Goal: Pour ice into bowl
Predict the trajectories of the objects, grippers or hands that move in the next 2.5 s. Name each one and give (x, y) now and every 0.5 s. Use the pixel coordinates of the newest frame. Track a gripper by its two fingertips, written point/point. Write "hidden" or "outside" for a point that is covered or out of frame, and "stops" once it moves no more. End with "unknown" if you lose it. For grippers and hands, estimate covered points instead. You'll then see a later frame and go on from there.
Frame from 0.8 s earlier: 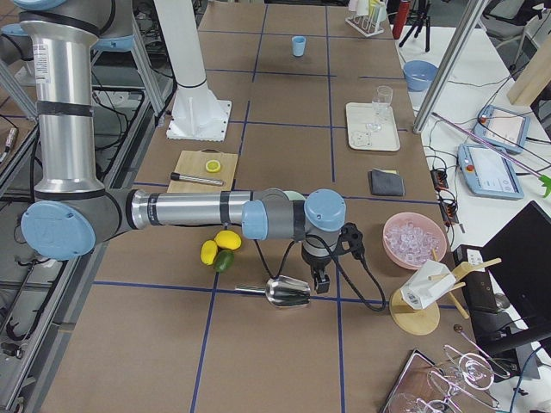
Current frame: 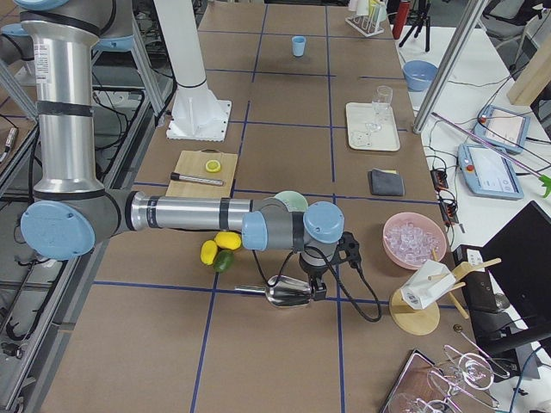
robot's right gripper: (306, 263)/(314, 293) (307, 261)/(313, 290) (302, 262)/(307, 292) (302, 257)/(307, 286) (298, 255)/(303, 284) (291, 252)/(295, 280)

